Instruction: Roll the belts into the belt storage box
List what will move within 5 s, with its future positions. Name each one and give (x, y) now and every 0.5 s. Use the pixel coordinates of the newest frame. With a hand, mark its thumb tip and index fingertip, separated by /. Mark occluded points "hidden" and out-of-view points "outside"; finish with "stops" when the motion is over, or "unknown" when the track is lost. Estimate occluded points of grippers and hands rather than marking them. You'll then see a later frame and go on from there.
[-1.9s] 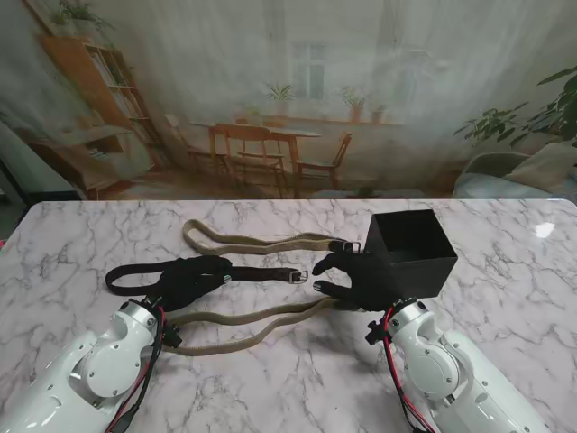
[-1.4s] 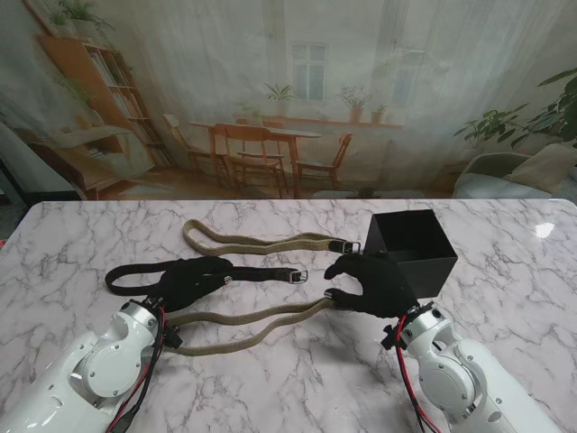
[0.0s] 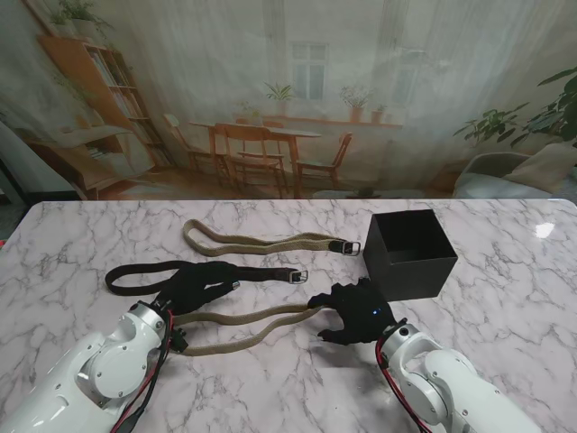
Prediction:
tan woven belt: (256, 326) (256, 326) (256, 329) (257, 334) (255, 337) stops
left hand: (238, 284)/(239, 270) (239, 284)/(240, 270) (241, 286)/(241, 271) (245, 288)/(244, 273) (246, 289)/(245, 274) (248, 312)/(253, 291) (236, 361)/(255, 329) (209, 380)/(230, 339) (217, 351)/(232, 315) (196, 343)/(214, 328) (178, 337)/(196, 322)
right hand: (318, 336)/(308, 305) (304, 339)/(298, 311) (302, 339)/(298, 318) (307, 335)/(301, 322) (303, 339)/(299, 327) (299, 344)/(296, 331) (299, 344)/(296, 332) (302, 343)/(300, 332) (303, 343)/(301, 332) (315, 349)/(311, 337) (323, 347)/(319, 336)

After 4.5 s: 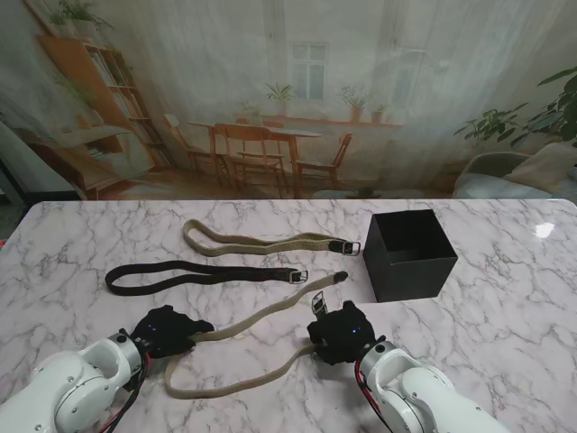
tan woven belt: (252, 341) (253, 341) (255, 342) (261, 342) (265, 342) (265, 337) (253, 330) (246, 336) (245, 340) stops
left hand: (195, 343)/(213, 328) (177, 337)/(195, 321) (160, 330)/(177, 314) (164, 361)/(189, 339) (172, 383)/(200, 355) (171, 361)/(181, 343) (144, 353)/(153, 336) (141, 364)/(150, 346) (141, 364)/(148, 344) (143, 368)/(149, 342) (146, 361)/(156, 330)
right hand: (316, 349)/(312, 337) (323, 347)/(319, 336) (331, 345)/(327, 334) (341, 347)/(338, 336) (346, 348)/(343, 336) (352, 345)/(349, 333) (364, 337)/(362, 326) (367, 350)/(364, 337) (366, 351)/(361, 337) (358, 361)/(362, 336) (362, 348)/(370, 324)

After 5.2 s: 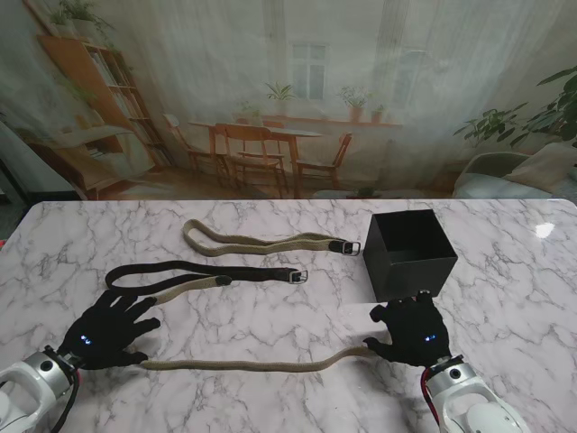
left hand: (147, 357)/(160, 324) (169, 336)/(178, 305) (192, 313)/(197, 286) (193, 314)/(198, 287) (193, 314)/(199, 288) (194, 315)/(200, 289) (195, 317)/(200, 291) (195, 318)/(201, 292) stops
right hand: (365, 341)/(373, 318) (381, 333)/(381, 315) (397, 325)/(389, 312) (398, 327)/(391, 314) (398, 329)/(386, 309) (394, 327)/(375, 301) (391, 327)/(377, 305) (391, 327)/(391, 297) (388, 332)/(385, 302) (389, 330)/(373, 311) (384, 335)/(369, 318)

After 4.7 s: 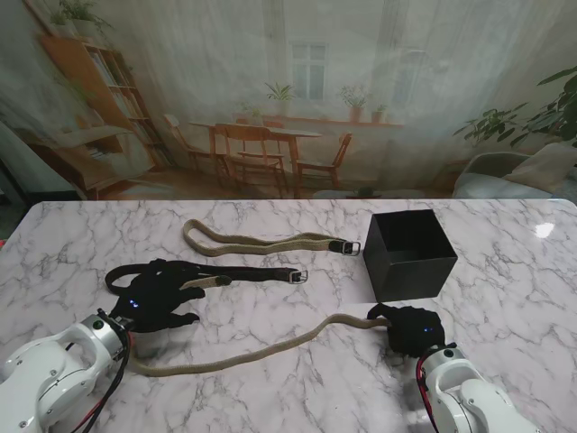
tan woven belt: (244, 337) (243, 343) (243, 348) (243, 349) (243, 348) (243, 348) (244, 346) (245, 344) (245, 344) (245, 344) (248, 338)
left hand: (198, 318)/(204, 293) (199, 320)/(204, 295) (200, 321)/(205, 296) (201, 322)/(206, 297) (201, 323)/(206, 298) (201, 323)/(206, 298) (201, 323)/(205, 299) (200, 324)/(205, 300) (200, 324)/(204, 300) (202, 323)/(206, 299) (215, 317)/(219, 293)
right hand: (388, 330)/(369, 317) (382, 338)/(369, 320) (380, 339)/(369, 322) (384, 337)/(370, 325) (386, 335)/(372, 323) (393, 339)/(373, 323) (401, 339)/(382, 316) (411, 338)/(390, 309) (414, 342)/(386, 309) (392, 350)/(368, 311) (382, 342)/(366, 312)

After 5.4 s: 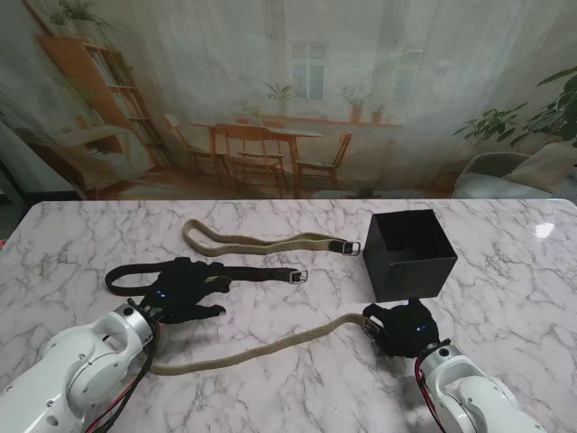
tan woven belt: (250, 335) (250, 335) (251, 336) (254, 338) (257, 340) (260, 342) (260, 333) (263, 334) (266, 336) (268, 338) (271, 339)
left hand: (225, 312)/(229, 288) (230, 313)/(234, 290) (231, 315)/(234, 292) (232, 316)/(235, 294) stops
right hand: (375, 336)/(364, 313) (370, 339)/(355, 320) (364, 352)/(365, 335) (370, 356)/(362, 340) (370, 359)/(358, 344) (361, 361)/(354, 346) (356, 353)/(333, 336) (352, 356)/(341, 353) (350, 376)/(341, 350) (362, 372)/(346, 356) (358, 371)/(347, 359)

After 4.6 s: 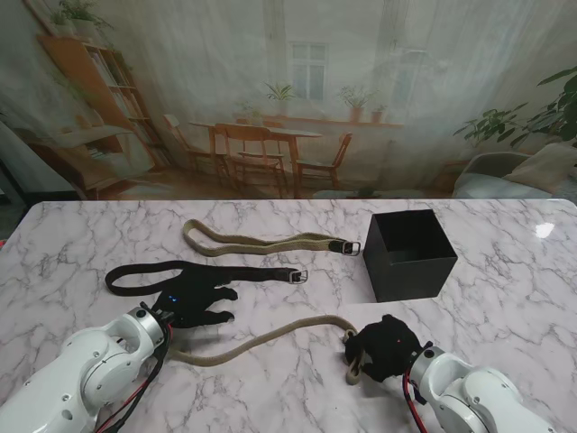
tan woven belt: (269, 337) (272, 340) (279, 344) (281, 339) (283, 337) (288, 341) (290, 340) (297, 346) (299, 349) (303, 346) (308, 343)
right hand: (363, 368)/(348, 357) (356, 372)/(346, 359) (346, 365)/(343, 349) (343, 358)/(331, 345) (340, 355)/(326, 343) (343, 371)/(335, 348) (351, 366)/(332, 346) (348, 371)/(339, 350) (344, 367)/(337, 344) (342, 363)/(334, 347) (341, 361)/(331, 353)

